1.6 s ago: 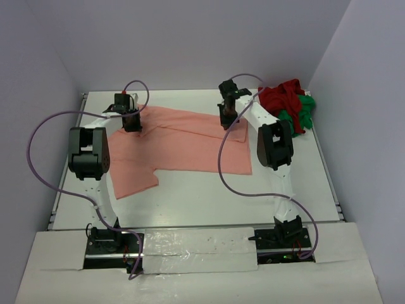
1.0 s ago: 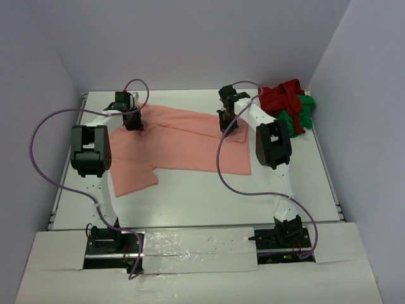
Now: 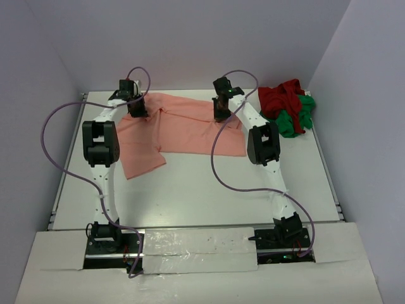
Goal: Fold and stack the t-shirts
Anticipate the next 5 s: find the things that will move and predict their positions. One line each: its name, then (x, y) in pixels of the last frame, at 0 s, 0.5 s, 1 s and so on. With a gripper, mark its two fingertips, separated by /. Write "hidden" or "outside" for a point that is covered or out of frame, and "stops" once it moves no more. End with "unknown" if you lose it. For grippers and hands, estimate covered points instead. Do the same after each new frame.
robot's left gripper: (147, 116)/(147, 116) (146, 116)/(146, 116) (142, 119)/(142, 119) (139, 123)/(140, 123) (128, 115)/(138, 114) (119, 142)/(127, 142) (115, 175)/(123, 176) (116, 194)/(124, 195) (118, 187)/(125, 189) (121, 188)/(127, 189) (124, 189)/(124, 190)
robot's right gripper: (218, 122)/(218, 122) (231, 115)/(231, 115) (240, 116)/(240, 116) (259, 116)/(259, 116) (244, 116)/(254, 116) (250, 119)/(259, 119) (253, 119)/(263, 119) (253, 120)/(263, 120) (252, 121)/(261, 121) stops

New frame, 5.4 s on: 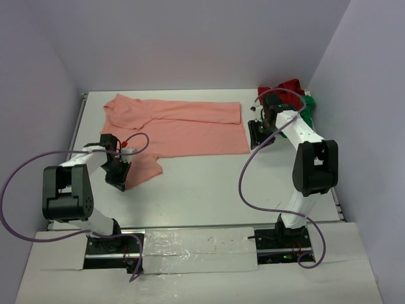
salmon pink t-shirt: (167, 134) (167, 134) (167, 134) (167, 134) (167, 134) (167, 134) (166, 133) (166, 130) (166, 125) (166, 120) (167, 117)
robot's left gripper: (124, 189)/(124, 189) (124, 189)/(124, 189) (125, 189)/(125, 189) (124, 188)/(124, 188) (124, 188)/(124, 188) (124, 187)/(124, 187) (124, 187)/(124, 187) (121, 169)/(121, 169) (112, 149)/(112, 149) (110, 129)/(110, 129) (102, 109)/(102, 109)
robot's right gripper: (251, 149)/(259, 148) (249, 156)/(257, 155) (244, 150)/(252, 149) (245, 152)/(252, 152) (244, 154)/(250, 154) (243, 151)/(244, 151) (245, 149)/(245, 149) (247, 142)/(247, 142) (246, 121)/(246, 121) (240, 107)/(240, 107) (237, 95)/(237, 95)

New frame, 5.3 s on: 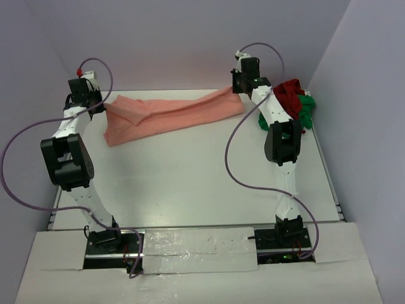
robot's left gripper: (102, 107)/(102, 107) (95, 106)/(106, 104) (111, 114)/(120, 114) (133, 138)/(137, 138) (134, 126)/(135, 126) (135, 124)/(140, 124) (135, 125)/(142, 125) (138, 126)/(138, 126) (135, 103)/(135, 103) (132, 99)/(144, 101) (118, 100)/(132, 101)
robot's right gripper: (232, 89)/(233, 89) (222, 96)/(237, 93) (224, 107)/(240, 104) (223, 111)/(238, 108) (222, 113)/(237, 110) (221, 114)/(236, 111) (220, 114)/(235, 111) (221, 113)/(236, 110) (220, 121)/(235, 119) (220, 118)/(234, 115) (219, 125)/(233, 122)

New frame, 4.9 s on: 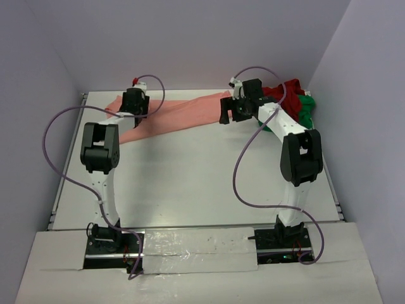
robot's left gripper: (127, 108)/(140, 110) (107, 85)/(122, 83) (129, 112)/(129, 112) (134, 117)/(134, 117) (130, 121)/(130, 121) (130, 121)/(130, 121) (130, 114)/(130, 114) (133, 116)/(133, 116) (136, 122)/(136, 122) (135, 116)/(135, 116) (135, 116)/(135, 116)
robot's right gripper: (220, 122)/(234, 119) (221, 124)/(234, 121) (230, 96)/(230, 96) (226, 108)/(226, 108) (225, 120)/(225, 120) (225, 82)/(225, 82) (224, 93)/(224, 93) (220, 106)/(220, 106) (221, 114)/(221, 114) (222, 122)/(222, 122) (209, 104)/(209, 104)

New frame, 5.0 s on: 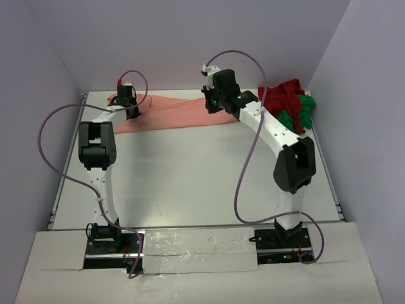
salmon pink t-shirt: (171, 113) (171, 114) (171, 115) (166, 116) (157, 125) (151, 141) (146, 159) (149, 162) (149, 162) (150, 160) (160, 160)
robot's left gripper: (135, 116)/(135, 116) (134, 118)/(134, 118) (134, 119)/(134, 119) (134, 119)/(134, 119) (135, 115)/(135, 115) (153, 109)/(153, 109) (148, 117)/(148, 117) (116, 98)/(116, 98) (130, 121)/(130, 121) (137, 113)/(137, 113) (159, 111)/(159, 111)
robot's right gripper: (207, 107)/(207, 107) (219, 99)/(219, 99) (232, 111)/(232, 111) (225, 119)/(225, 119) (206, 147)/(206, 147) (176, 193)/(176, 193) (157, 227)/(157, 227) (158, 204)/(162, 195) (178, 142)/(186, 135) (192, 134)/(200, 127) (202, 129)/(211, 122)

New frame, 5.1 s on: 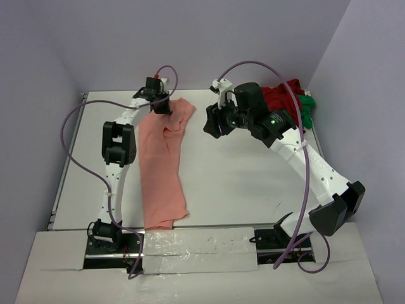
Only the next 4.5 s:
salmon pink t-shirt: (162, 160) (174, 162) (178, 155) stops
robot's left gripper: (171, 113)/(171, 113) (205, 118)/(205, 118) (186, 97)/(186, 97) (141, 76)/(142, 76) (150, 133)/(150, 133) (163, 168)/(163, 168) (173, 192)/(173, 192) (182, 201)/(187, 211) (183, 205)/(188, 214) (183, 206)/(183, 206)
robot's right gripper: (204, 128)/(212, 122) (206, 128)/(215, 122) (215, 130)/(223, 124) (213, 139)/(221, 134) (211, 153)/(220, 149) stops

